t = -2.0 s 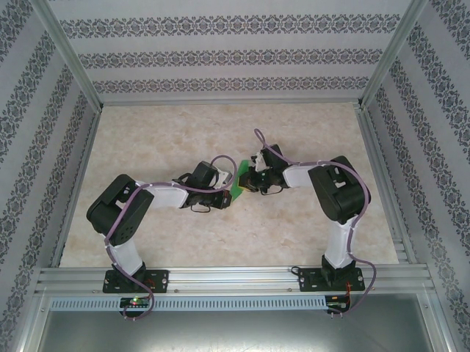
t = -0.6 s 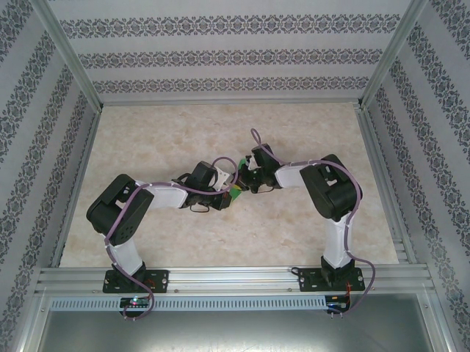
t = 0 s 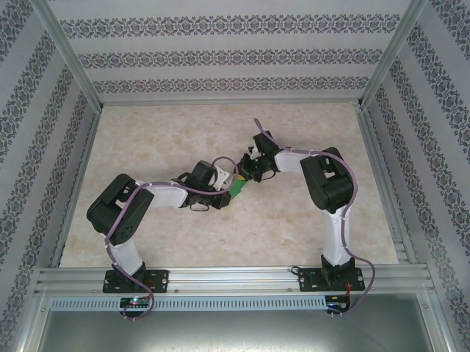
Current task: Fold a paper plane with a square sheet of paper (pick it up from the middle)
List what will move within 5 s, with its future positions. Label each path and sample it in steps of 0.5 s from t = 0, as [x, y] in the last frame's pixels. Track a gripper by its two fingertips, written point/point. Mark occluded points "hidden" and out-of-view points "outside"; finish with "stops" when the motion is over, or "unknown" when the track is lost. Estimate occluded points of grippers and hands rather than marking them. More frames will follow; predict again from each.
robot's right gripper: [235, 174]/[236, 175] [238, 167]/[238, 168] [245, 156]/[246, 157] [261, 150]/[262, 151] [238, 179]/[239, 180] [238, 179]/[239, 179] [245, 167]/[246, 167] [252, 169]/[253, 169] [252, 175]/[254, 176] [233, 191]/[235, 192] [241, 171]/[243, 172]

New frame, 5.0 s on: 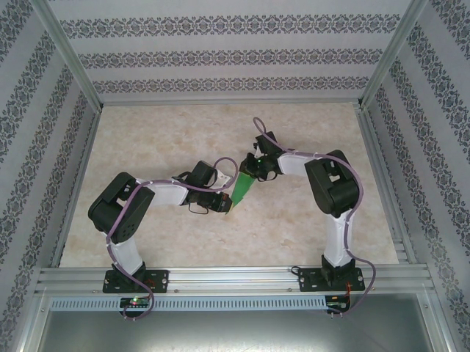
robot's left gripper: [231, 208]/[231, 208] [231, 208]/[232, 208] [230, 209]/[232, 210] [228, 199]/[236, 203] [228, 198]/[238, 202] [225, 198]/[234, 202] [228, 198]/[230, 199] [227, 199]/[227, 199] stops
robot's right gripper: [241, 171]/[242, 172] [245, 167]/[246, 168] [259, 156]/[264, 159] [265, 165]/[274, 170] [269, 172]/[279, 177] [270, 174]/[280, 179] [263, 180]/[272, 185] [246, 188]/[254, 193] [234, 195]/[242, 200] [229, 193]/[236, 199] [228, 191]/[234, 197]

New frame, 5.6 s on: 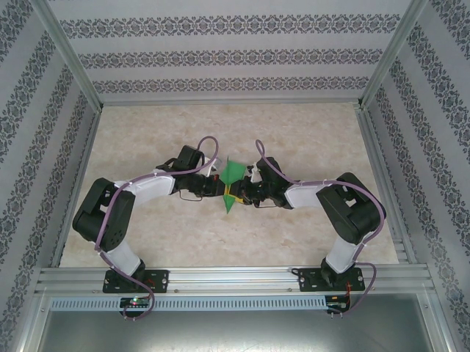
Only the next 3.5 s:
green folded paper plane: [233, 182] [232, 183] [238, 188] [238, 196] [235, 200] stops
robot's left gripper: [226, 192]/[227, 192] [224, 193]/[226, 193] [222, 192]/[227, 191] [213, 194]/[222, 193] [207, 199]/[218, 198] [201, 191]/[214, 192] [168, 174]/[194, 178] [143, 168]/[170, 169]
robot's right gripper: [228, 193]/[231, 196] [230, 195]/[230, 195] [239, 200]/[239, 200] [245, 209]/[245, 209] [239, 210]/[243, 210] [236, 204]/[246, 204] [258, 184]/[276, 183] [293, 167]/[319, 168]

